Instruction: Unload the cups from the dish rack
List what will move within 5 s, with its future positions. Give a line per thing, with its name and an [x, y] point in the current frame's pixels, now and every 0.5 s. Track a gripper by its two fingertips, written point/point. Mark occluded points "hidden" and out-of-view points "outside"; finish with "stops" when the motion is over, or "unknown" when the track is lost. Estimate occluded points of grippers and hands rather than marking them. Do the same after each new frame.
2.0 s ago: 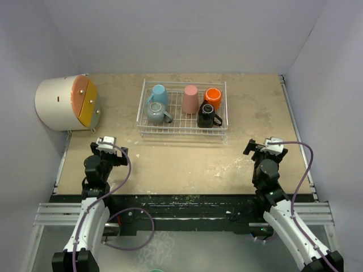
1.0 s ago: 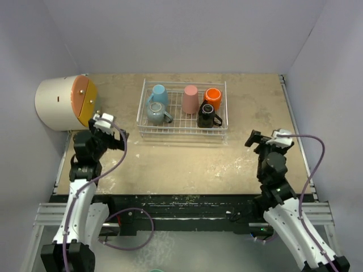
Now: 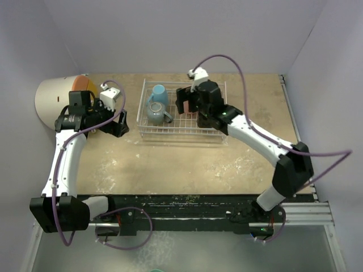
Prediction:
grey-green round mug: [158, 113] [158, 113] [158, 113] [158, 112] [157, 102] [148, 105] [132, 120] [129, 130] [122, 144] [119, 142] [121, 132]
robot's left gripper: [112, 121]/[129, 129] [111, 121]/[128, 129] [109, 121]/[126, 130] [109, 121]/[126, 130] [113, 118]/[129, 133] [114, 112]/[130, 132] [116, 110]/[131, 131] [123, 117]/[124, 118] [118, 134]/[119, 135] [114, 135]/[115, 136] [115, 125]/[116, 126]
robot's right gripper: [176, 103]/[194, 96] [163, 124]/[176, 114] [160, 122]/[170, 113] [168, 120]/[169, 119] [167, 110]/[169, 108] [157, 125]/[159, 125] [139, 138]/[140, 139] [140, 143]/[140, 144] [172, 110]/[182, 113] [183, 116]/[197, 118] [188, 115]/[202, 118]

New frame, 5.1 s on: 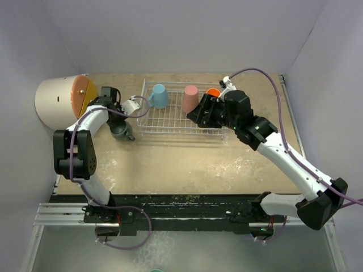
light blue mug: [159, 97] [159, 97] [159, 97] [159, 97] [160, 97] [161, 98] [163, 100] [163, 103] [157, 82] [161, 81] [169, 89]
robot's left gripper: [115, 124]/[116, 125] [109, 106]/[119, 123] [132, 88]/[141, 105] [149, 95]/[156, 107] [150, 92]/[156, 101] [152, 101]/[155, 106] [155, 103]/[157, 107] [154, 109]/[156, 111] [149, 85]/[150, 86] [161, 95]/[160, 95] [166, 105]/[165, 105]
robot's right gripper: [188, 115]/[202, 118] [190, 115]/[204, 118] [193, 117]/[208, 120] [201, 118]/[216, 121] [201, 118]/[217, 121] [201, 117]/[216, 120] [201, 116]/[216, 119] [200, 113]/[216, 113] [200, 114]/[216, 106] [186, 104]/[200, 89] [182, 98]/[192, 82]

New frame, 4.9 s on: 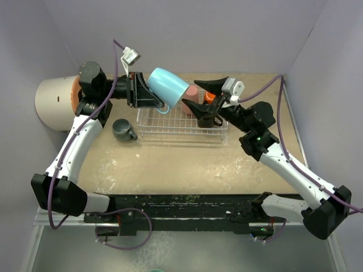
light blue mug: [168, 88] [171, 92] [197, 82] [249, 95] [253, 109] [250, 113] [251, 117] stops
robot's left gripper: [164, 103]/[164, 103] [167, 107]/[167, 107] [155, 93]/[165, 103] [136, 98]/[151, 111] [134, 102]/[149, 116] [134, 105]/[148, 121] [134, 107]/[148, 123] [134, 109]/[148, 124] [133, 108]/[147, 123] [133, 106]/[147, 122] [133, 104]/[147, 120]
robot's right gripper: [183, 98]/[194, 81] [178, 90]/[182, 84] [204, 79]/[204, 78] [265, 102]/[266, 102] [262, 114]/[262, 114] [259, 117]/[260, 117] [255, 119]/[260, 122] [257, 102]/[271, 110] [210, 99]/[228, 95] [206, 114]/[221, 109] [201, 119]/[214, 114]

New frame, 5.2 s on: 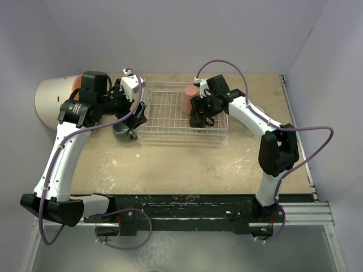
black mug: [199, 117] [198, 118] [198, 119] [197, 118] [195, 115] [193, 113] [190, 109] [176, 104] [153, 120] [146, 122] [147, 128]
robot's left gripper: [133, 104]/[147, 119] [133, 104]/[147, 120] [133, 104]/[147, 120] [132, 104]/[146, 120] [133, 104]/[147, 119] [134, 104]/[148, 120] [138, 110]/[149, 128] [138, 111]/[148, 131] [136, 108]/[144, 131] [136, 115]/[137, 119] [139, 119]/[140, 120]
robot's right gripper: [195, 120]/[207, 114] [193, 120]/[206, 115] [193, 127]/[208, 120] [196, 121]/[205, 116] [194, 121]/[201, 117] [198, 123]/[201, 121] [197, 119]/[199, 117] [179, 115]/[181, 115] [153, 132]/[154, 133] [147, 137]/[147, 139] [151, 136]/[153, 142]

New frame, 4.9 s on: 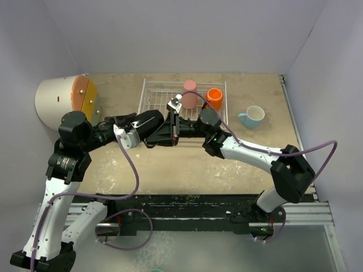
black mug: [147, 125] [141, 137] [127, 151] [119, 159] stops
orange mug: [214, 99] [214, 99] hidden hidden hidden [214, 99] [210, 100] [197, 110] [181, 120] [170, 117] [159, 115]
robot's left gripper: [138, 116]/[138, 117] [131, 138]/[132, 140] [117, 154]/[117, 155] [114, 139]/[118, 154] [121, 120]/[129, 138] [126, 122]/[138, 137] [128, 118]/[140, 135] [130, 111]/[140, 132] [144, 112]/[154, 133] [152, 111]/[161, 131] [149, 103]/[155, 115]
robot's right gripper: [147, 140]/[147, 142] [174, 102]/[188, 106] [193, 110]/[214, 114] [195, 107]/[214, 110] [199, 109]/[212, 111] [205, 106]/[209, 107] [209, 108]/[212, 108] [204, 96]/[207, 96] [184, 108]/[186, 109] [170, 105]/[172, 106] [165, 104]/[167, 106]

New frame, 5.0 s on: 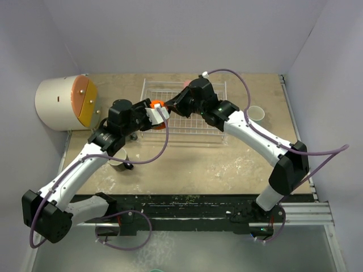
orange mug: [158, 114] [155, 118] [157, 121] [162, 155] [166, 162] stops
pink tumbler: [189, 95] [189, 95] [189, 95] [189, 95] [189, 95] [189, 95] [189, 95] [189, 95] [188, 92] [178, 96] [170, 115]
robot's left gripper: [149, 104]/[155, 115] [151, 109]/[151, 109] [156, 108]/[156, 109] [162, 146]/[162, 146] [166, 156]/[166, 156] [168, 151]/[168, 164] [150, 121]/[157, 141] [148, 128]/[156, 147] [144, 129]/[154, 148] [145, 103]/[153, 125] [152, 114]/[154, 130]
robot's right gripper: [165, 105]/[167, 106] [166, 111]/[168, 113] [197, 97]/[211, 105] [209, 97]/[227, 104] [204, 94]/[223, 98] [195, 85]/[215, 87] [181, 84]/[200, 83] [183, 92]/[199, 90] [184, 86]/[198, 84] [177, 93]/[189, 94] [168, 109]/[174, 113]

